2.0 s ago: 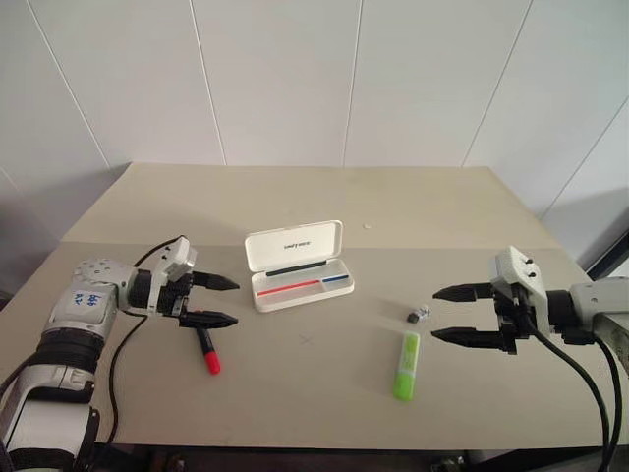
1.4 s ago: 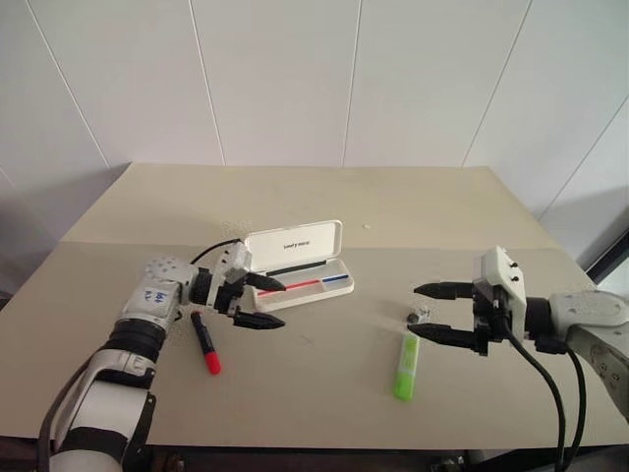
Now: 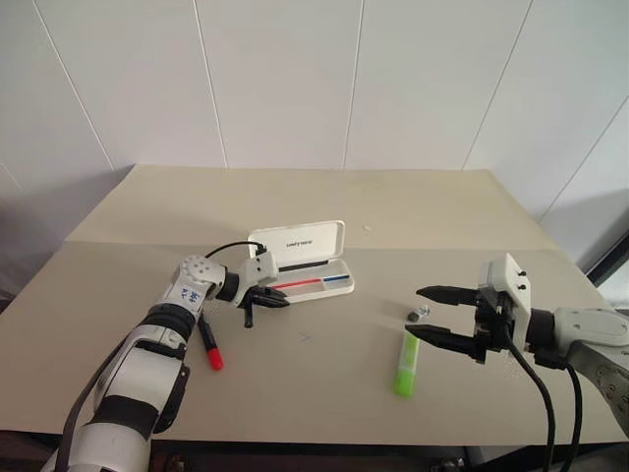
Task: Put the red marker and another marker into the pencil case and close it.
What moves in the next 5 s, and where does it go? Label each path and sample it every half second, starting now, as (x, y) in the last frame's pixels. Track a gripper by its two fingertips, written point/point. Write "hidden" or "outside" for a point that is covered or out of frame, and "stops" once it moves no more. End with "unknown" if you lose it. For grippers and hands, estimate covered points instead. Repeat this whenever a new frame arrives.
white pencil case: (299, 266) (307, 277) (313, 299) (320, 313) stops
black marker with red cap: (205, 343) (205, 343) (205, 343) (205, 343) (205, 343) (205, 343) (205, 343) (205, 343) (195, 341) (241, 324) (287, 308)
left gripper: (287, 296)/(290, 304) (285, 312)/(288, 321) (289, 338)/(291, 347) (300, 347)/(299, 365) (293, 342)/(286, 394) (238, 284)/(261, 317) (183, 315)/(221, 318) (185, 332)/(225, 330) (190, 333)/(203, 335) (245, 317)/(253, 325) (299, 301)/(303, 315)
right gripper: (416, 292)/(405, 326) (421, 294)/(417, 331) (422, 291)/(420, 327) (421, 290)/(419, 325) (419, 297)/(417, 332) (424, 299)/(431, 335) (413, 300)/(420, 334) (409, 295)/(415, 328) (409, 294)/(413, 327) (415, 297)/(416, 331) (421, 300)/(420, 335)

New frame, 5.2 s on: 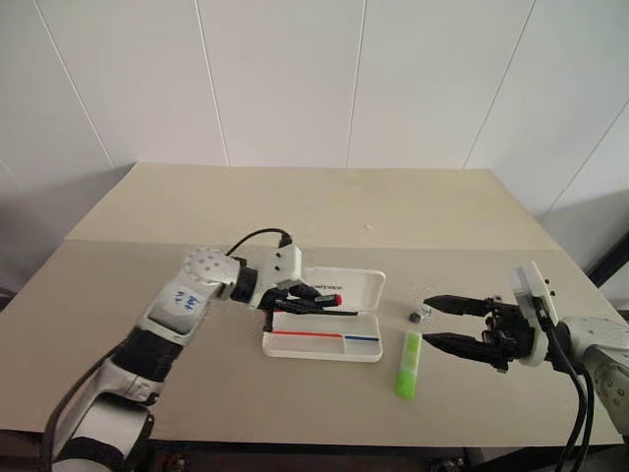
black marker with red cap: (306, 301) (311, 309) (312, 315) (313, 318) stops
green highlighter: (407, 365) (407, 365) (407, 365) (407, 365) (407, 365) (407, 365) (407, 365) (408, 366) (414, 373) (424, 375) (420, 357)
left gripper: (321, 295)/(323, 311) (331, 300)/(332, 325) (338, 302)/(338, 340) (337, 316)/(332, 365) (315, 315)/(307, 368) (288, 310)/(278, 361) (272, 309)/(267, 361) (271, 307)/(268, 359) (271, 303)/(269, 354) stops
right gripper: (424, 301)/(422, 336) (426, 302)/(422, 337) (427, 301)/(421, 336) (416, 319)/(397, 344) (419, 332)/(388, 344) (431, 343)/(393, 351) (429, 335)/(390, 345) (428, 339)/(390, 345) (429, 347)/(395, 350) (426, 348)/(402, 354) (406, 330)/(393, 342)

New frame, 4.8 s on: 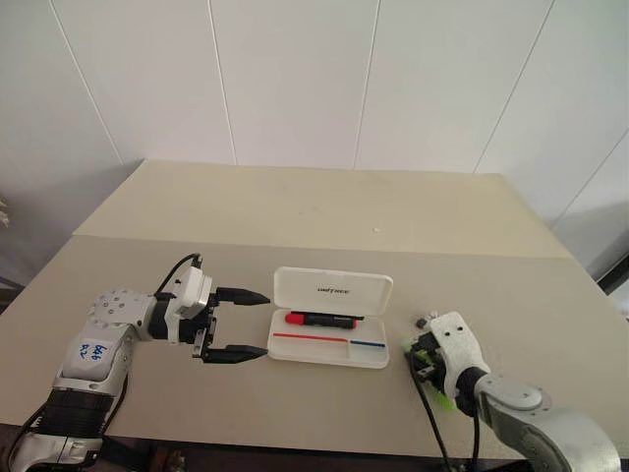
white pencil case: (330, 318) (318, 315) (318, 315) (318, 315) (314, 315) (312, 315) (317, 315) stops
black marker with red cap: (320, 321) (311, 319) (311, 319) (311, 319) (307, 319) (304, 319) (309, 319) stops
green highlighter: (429, 376) (406, 329) (332, 335) (306, 334) (300, 342) (300, 348) (305, 347) stops
small dark eraser in wrapper: (427, 321) hidden hidden hidden (412, 314) (409, 313) hidden (416, 315) stops
left gripper: (270, 301)/(268, 351) (262, 308)/(258, 357) (243, 310)/(240, 358) (230, 310)/(228, 358) (227, 311)/(226, 359) (228, 309)/(228, 357) (236, 305)/(236, 353) (249, 300)/(247, 347) (255, 299)/(252, 345) stops
right gripper: (423, 347)/(406, 356) (382, 305)/(372, 322) (306, 316)/(300, 336) (279, 318)/(276, 338) (272, 326)/(267, 347) (275, 317)/(269, 361) (329, 327)/(323, 366) (404, 304)/(387, 332) (430, 300)/(398, 309) (433, 311)/(403, 315) (425, 313)/(401, 314)

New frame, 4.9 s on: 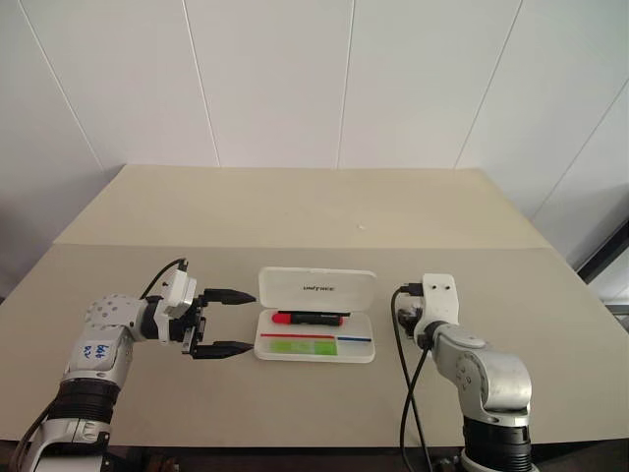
small dark eraser in wrapper: (413, 315) (419, 315) (417, 296) (415, 290) (410, 290) (406, 290) (399, 289) (403, 294) (382, 316) (353, 329) (349, 337)
right gripper: (426, 313)/(399, 314) (425, 313)/(411, 315) (419, 285)/(402, 296) (413, 274)/(396, 295) (410, 277)/(401, 301) (407, 280)/(406, 307) (400, 285)/(399, 296) (405, 289)/(404, 298) (386, 311)/(383, 321) (358, 324)/(354, 334) (354, 333)/(351, 345)

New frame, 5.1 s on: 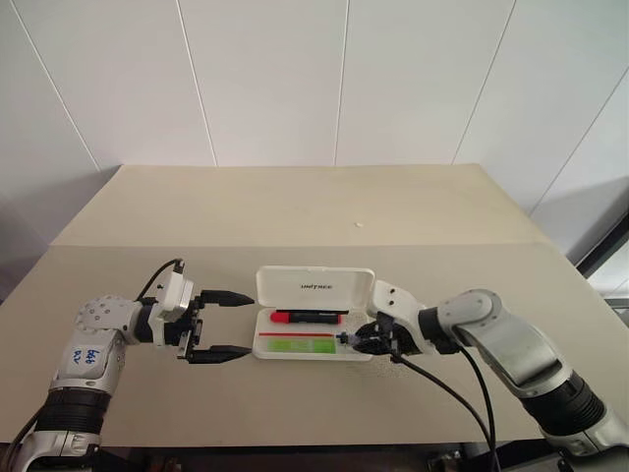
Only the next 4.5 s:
white pencil case: (314, 313) (318, 313) (320, 313) (320, 313) (320, 314) (320, 319) (319, 332) stops
left gripper: (255, 301)/(252, 350) (252, 289)/(252, 334) (253, 265)/(255, 298) (260, 248)/(260, 251) (267, 261)/(267, 264) (281, 272)/(280, 275) (292, 319)/(291, 323) (296, 327)/(295, 331) (300, 291)/(299, 294) (271, 286)/(270, 312)
right gripper: (355, 334)/(352, 347) (360, 301)/(354, 330) (391, 274)/(382, 314) (415, 267)/(404, 304) (438, 268)/(428, 304) (441, 268)/(437, 308) (458, 255)/(458, 294) (485, 271)/(486, 310) (474, 272)/(477, 313) (469, 261)/(471, 302)

